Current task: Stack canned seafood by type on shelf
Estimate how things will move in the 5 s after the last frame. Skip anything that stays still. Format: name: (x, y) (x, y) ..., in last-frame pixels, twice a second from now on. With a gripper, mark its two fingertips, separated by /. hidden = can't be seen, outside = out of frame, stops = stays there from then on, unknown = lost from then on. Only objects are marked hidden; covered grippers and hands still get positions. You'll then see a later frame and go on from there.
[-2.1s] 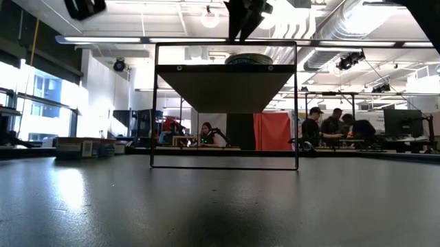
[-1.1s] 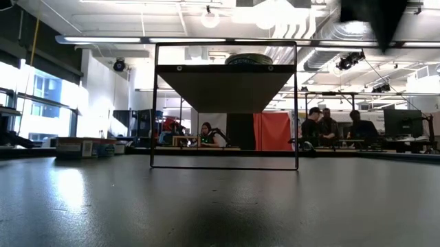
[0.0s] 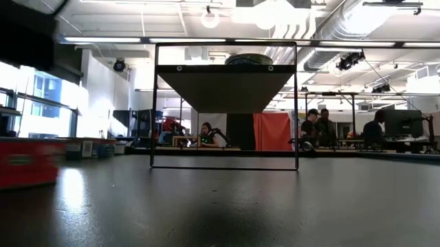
red seafood can: (16, 165) (217, 167) (280, 169) (287, 170) (254, 128) (270, 131) (285, 134) (283, 132) (268, 127) (253, 121) (244, 75)
left gripper: outside (224, 141)/(219, 142) (242, 77)/(235, 81) (258, 139)/(252, 142) (235, 159)/(228, 163) outside outside outside outside outside outside
right gripper: outside outside (370, 121)/(379, 126) (357, 180)/(371, 189) (306, 82)/(313, 80) (296, 78)/(315, 68) (285, 73)/(316, 57) (278, 79)/(308, 62) (272, 93)/(293, 77) (267, 106)/(278, 93) (252, 68)/(260, 59)

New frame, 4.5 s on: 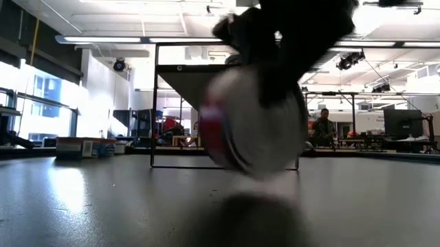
red seafood can: (253, 121) (244, 75) (235, 30) (243, 49) (244, 56) stops
left gripper: outside outside outside outside outside outside outside outside outside (98, 55)/(94, 55) (82, 116)/(78, 117)
right gripper: (267, 106)/(278, 93) (252, 68)/(260, 59) (237, 29)/(241, 25) (245, 48)/(250, 42) (246, 55)/(252, 49) (245, 53)/(251, 47) (245, 49)/(250, 45) (245, 46)/(249, 43) (242, 25)/(246, 24) (243, 7)/(246, 6) outside

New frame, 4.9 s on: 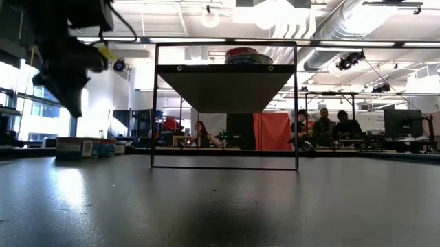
blue salmon can with barcode sticker: (75, 148) (75, 148) (75, 148) (78, 149) (53, 151) (96, 155) (243, 159) (360, 162) (359, 162) (357, 162) (313, 137)
left gripper: (80, 117)/(76, 117) (87, 113)/(83, 114) (79, 128)/(75, 130) (77, 139)/(73, 139) (43, 132)/(38, 132) (23, 128)/(16, 128) outside outside (322, 58)/(313, 68) (317, 110)/(308, 115) (269, 150)/(263, 156)
right gripper: outside outside (393, 36)/(399, 38) (374, 30)/(380, 33) outside outside outside outside outside (422, 168)/(436, 180) (362, 59)/(373, 66)

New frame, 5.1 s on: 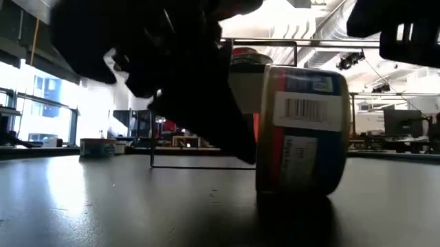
blue salmon can with barcode sticker: (302, 130) (298, 132) (297, 132) (296, 132) (293, 132) (303, 133) (316, 133) hidden (269, 11) (268, 29) (266, 59)
left gripper: (257, 158)/(252, 164) (161, 97)/(151, 104) outside outside outside outside outside outside outside outside (214, 25)/(165, 43)
right gripper: (347, 32)/(357, 37) outside outside outside (251, 75)/(331, 89) (256, 93)/(341, 109) (268, 106)/(342, 111) outside (260, 5)/(279, 10) (258, 20)/(279, 29) (256, 44)/(278, 62)

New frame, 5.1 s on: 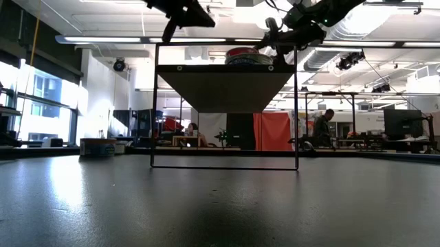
blue Wild Planet salmon can: (98, 148) (98, 148) (98, 148) (98, 148) (98, 148) (98, 148) (98, 148) (98, 148) (99, 148) (105, 148) (77, 150)
left gripper: (214, 25)/(165, 43) (213, 29)/(164, 46) (211, 32)/(163, 48) (209, 36)/(162, 51) (197, 42)/(150, 53) (185, 48)/(138, 54) (173, 54)/(126, 56) (140, 98)/(118, 99) (113, 135)/(111, 135) (113, 139)/(109, 139) (91, 136)/(86, 136)
right gripper: (255, 49)/(278, 69) (253, 48)/(278, 68) (251, 47)/(277, 67) (250, 46)/(277, 67) (253, 48)/(283, 68) (256, 50)/(289, 69) (259, 52)/(296, 71) (267, 53)/(306, 60) (272, 50)/(312, 50) (265, 35)/(305, 39) outside

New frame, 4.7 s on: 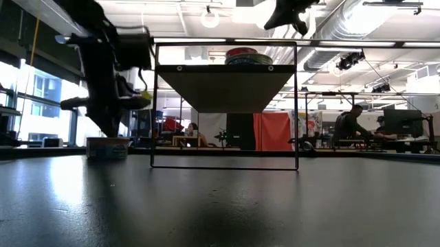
blue Wild Planet salmon can: (107, 149) (56, 151) (3, 154) (78, 158) (154, 163) (189, 165) (164, 146) (140, 126) (133, 119) stops
left gripper: (115, 139)/(111, 139) (76, 134)/(69, 134) (6, 122)/(1, 122) (64, 109)/(57, 113) (121, 96)/(113, 103) (159, 92)/(153, 100) (125, 112)/(118, 119) (90, 133)/(83, 138) (73, 105)/(67, 109) outside outside
right gripper: (265, 28)/(305, 34) outside outside outside (333, 152)/(349, 161) (318, 169)/(335, 178) (264, 113)/(278, 122) (211, 58)/(222, 65) outside outside outside

